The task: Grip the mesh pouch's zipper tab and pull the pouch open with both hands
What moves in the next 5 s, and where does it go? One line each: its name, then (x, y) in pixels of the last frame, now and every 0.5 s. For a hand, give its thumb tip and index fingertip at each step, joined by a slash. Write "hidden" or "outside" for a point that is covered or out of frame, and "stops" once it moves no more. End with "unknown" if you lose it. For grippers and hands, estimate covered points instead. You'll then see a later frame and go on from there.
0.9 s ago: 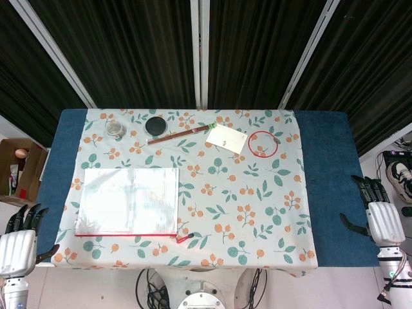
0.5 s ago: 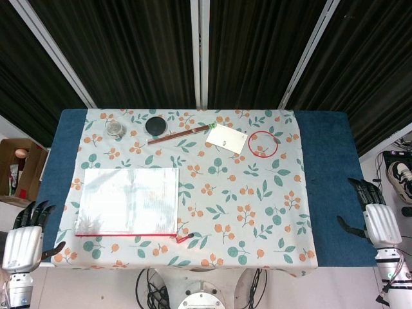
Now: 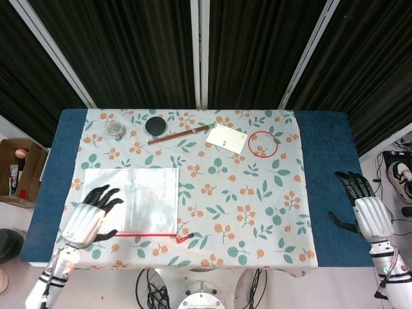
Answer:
clear mesh pouch with red zipper: (129, 202) (129, 202) (129, 202) (129, 202) (129, 202) (129, 202) (129, 202) (129, 201) (124, 197) (120, 195) (120, 197)
left robot hand: (117, 230)/(123, 201) (164, 252)/(175, 231) (184, 246)/(189, 232) (184, 246)/(189, 234) (185, 243)/(186, 235) (185, 241)/(186, 236) (185, 240)/(187, 236) (183, 232)/(185, 227) (163, 216)/(164, 210) (144, 209)/(146, 203) (138, 214)/(139, 207)
right robot hand: (328, 211)/(335, 173) (321, 206)/(324, 168) (321, 205)/(324, 167) (322, 206)/(326, 168) (322, 207)/(327, 169) (324, 207)/(328, 169) (324, 207)/(328, 169) (321, 204)/(324, 166) (292, 194)/(287, 154) (237, 190)/(218, 153) (184, 196)/(158, 168)

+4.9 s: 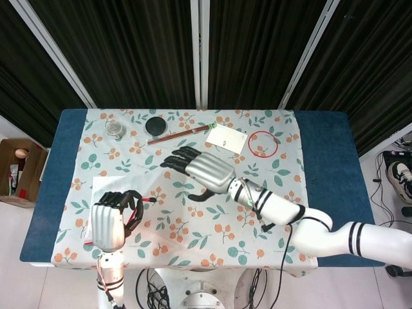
clear mesh pouch with red zipper: (120, 197) (120, 197) (120, 197) (123, 195) (128, 190) (135, 182) (142, 173) (151, 174) (159, 175) (167, 175) (176, 176)
right robot hand: (188, 196)/(160, 165) (166, 196)/(148, 179) (147, 196)/(139, 190) (144, 191)/(140, 189) (143, 178)/(140, 176) (145, 169)/(142, 167) (149, 159)/(146, 157) (164, 153)/(161, 151) (179, 149)/(176, 147) (193, 148)/(190, 147) (205, 149)/(202, 147)

